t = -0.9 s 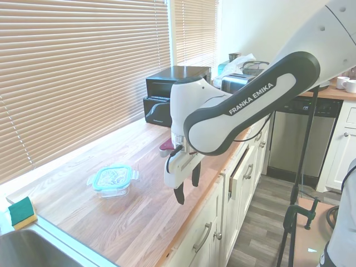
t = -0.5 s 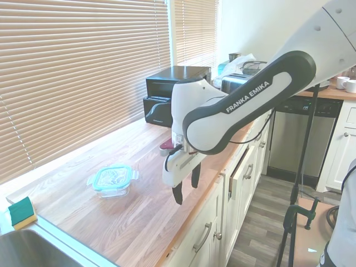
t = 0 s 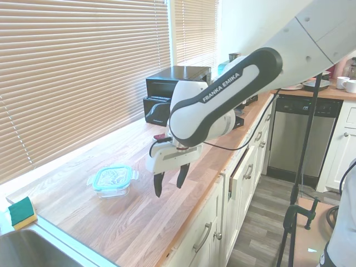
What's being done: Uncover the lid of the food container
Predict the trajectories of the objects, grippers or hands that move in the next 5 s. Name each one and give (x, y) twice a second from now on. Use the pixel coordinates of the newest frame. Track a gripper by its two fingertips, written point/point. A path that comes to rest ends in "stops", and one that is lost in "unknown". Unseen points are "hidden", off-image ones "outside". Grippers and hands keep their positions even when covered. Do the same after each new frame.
clear container lid with teal rim: (113, 177) (113, 177) (113, 177) (113, 177) (113, 177) (113, 177) (113, 177) (112, 177) (111, 178) (106, 174) (98, 182)
gripper: (176, 186)/(157, 193) (149, 177)/(128, 175) (140, 175)/(121, 170) (141, 179)/(124, 171) (145, 181)/(131, 172) (142, 182)/(127, 173) (140, 185)/(127, 178) (137, 182)/(130, 178) (133, 178)/(132, 177) (125, 168)/(125, 168) (107, 162)/(107, 162)

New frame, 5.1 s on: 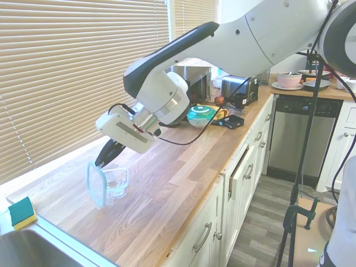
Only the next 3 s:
clear container lid with teal rim: (96, 184) (107, 177) (137, 178) (144, 195) (149, 216) (141, 221) (136, 222)
gripper: (100, 165)/(100, 165) (108, 156)/(108, 156) (137, 159)/(137, 159) (137, 189)/(137, 189) (133, 222)/(133, 222) (120, 229)/(120, 229) (119, 228)/(118, 229)

